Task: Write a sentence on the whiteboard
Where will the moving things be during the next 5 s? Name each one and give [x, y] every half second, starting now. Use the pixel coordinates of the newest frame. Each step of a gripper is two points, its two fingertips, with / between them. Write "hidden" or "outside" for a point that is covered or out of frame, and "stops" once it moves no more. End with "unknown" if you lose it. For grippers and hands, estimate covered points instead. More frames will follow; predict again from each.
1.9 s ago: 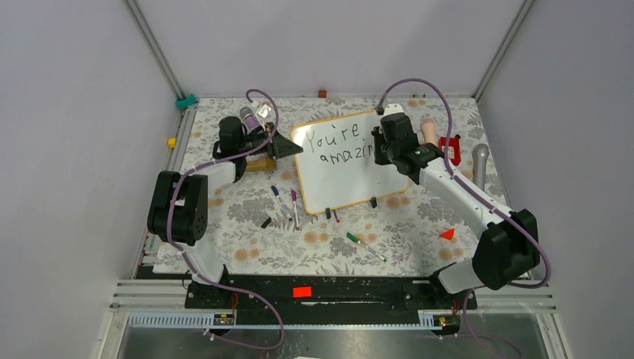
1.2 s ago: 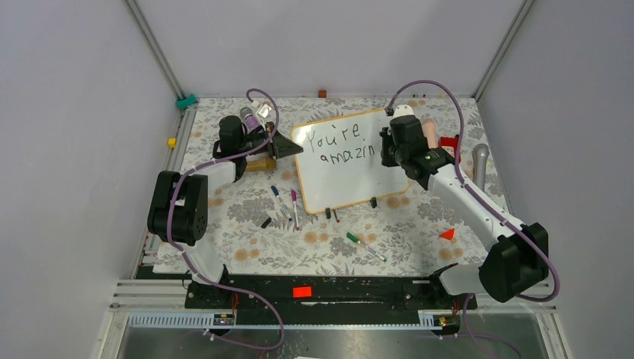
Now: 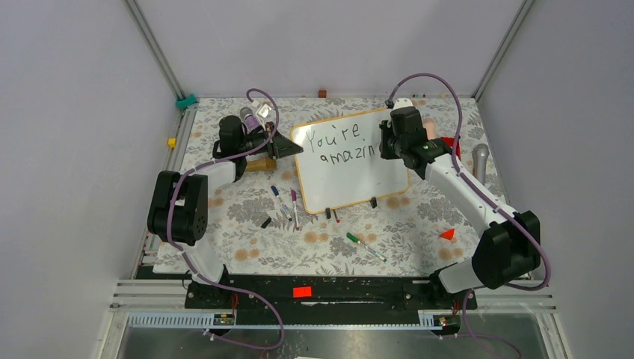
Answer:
black-ink marker: [387, 145] [386, 147] [387, 146] [388, 143] [390, 149] [391, 154] [393, 160] [377, 172] [365, 176] [353, 179] [341, 182]
robot's right gripper: [381, 148]/[384, 147] [379, 150]/[382, 150] [380, 154]/[383, 154] [382, 145]/[385, 145] [383, 153]/[386, 153] [382, 161]/[385, 161] [379, 160]/[382, 160] [367, 168]/[370, 167] [357, 174]/[360, 173] [347, 181]/[350, 181] [335, 188]/[338, 187]

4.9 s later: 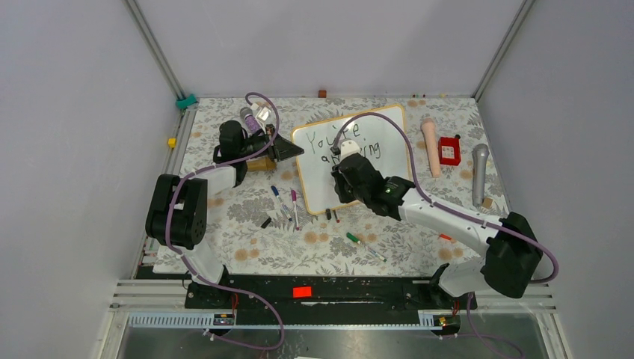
black-ink marker: [342, 182] [336, 182] [331, 182] [329, 181] [329, 181] [328, 180] stops
robot's right gripper: [336, 189]/[339, 187] [329, 184]/[332, 183] [328, 184]/[330, 183] [331, 182]/[333, 181] [330, 183]/[333, 182] [327, 183]/[330, 181] [329, 182]/[332, 180] [331, 180]/[334, 179] [329, 176]/[331, 175] stops

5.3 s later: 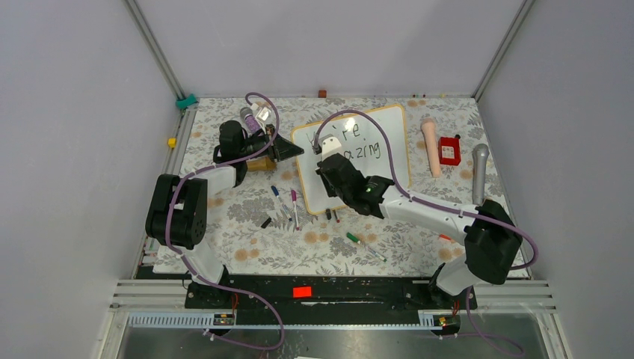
black-ink marker: [329, 178] [333, 184] [334, 185] [342, 179] [343, 178] [341, 176] [340, 176] [340, 176] [344, 174] [352, 170] [350, 172]
robot's right gripper: [328, 178]/[331, 177] [334, 189]/[336, 188] [334, 189]/[337, 188] [340, 181]/[343, 180] [341, 180]/[344, 179] [338, 180]/[340, 179] [340, 187]/[343, 186] [340, 188]/[343, 186] [340, 178]/[342, 177] stops

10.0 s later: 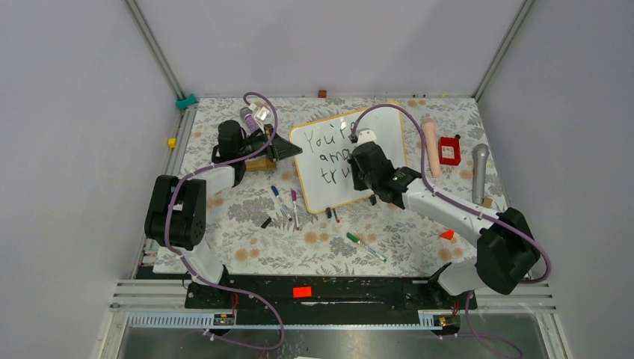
black-ink marker: [359, 173] [361, 168] [363, 164] [365, 164] [366, 170] [368, 172] [374, 166] [372, 166] [371, 166] [373, 169] [376, 164]
robot's right gripper: [355, 177]/[357, 176] [358, 176]/[361, 176] [361, 166]/[364, 165] [358, 164]/[361, 163] [359, 169]/[361, 168] [362, 179]/[365, 178] [366, 167]/[369, 167] [364, 170]/[367, 169] [364, 170]/[367, 169] [366, 175]/[369, 174] [369, 168]/[372, 168]

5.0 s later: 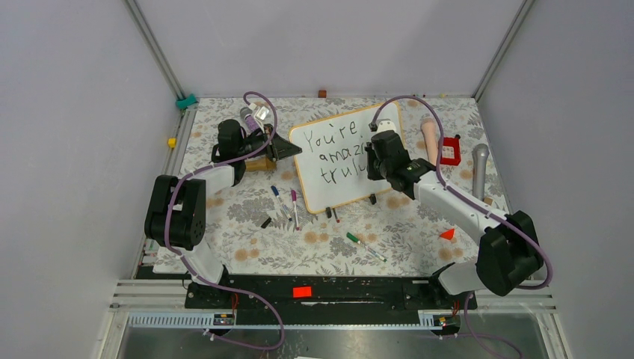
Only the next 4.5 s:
black-ink marker: [376, 164] [376, 165] [379, 176] [377, 177] [386, 170] [387, 158] [388, 155] [394, 156] [400, 164] [401, 169]
robot's left gripper: [301, 148]/[301, 149] [301, 148]/[301, 149] [301, 148]/[301, 149] [301, 148]/[301, 148] [286, 137]/[293, 141] [262, 161]/[277, 159] [256, 203]/[276, 198] [255, 221]/[279, 218] [255, 216]/[274, 215] [261, 224]/[275, 223]
robot's right gripper: [369, 168]/[372, 167] [369, 169]/[372, 168] [372, 183]/[375, 183] [368, 180]/[370, 180] [375, 170]/[378, 170] [376, 155]/[379, 154] [377, 152]/[380, 152] [381, 152]/[384, 151] [391, 164]/[394, 163] [391, 167]/[394, 167]

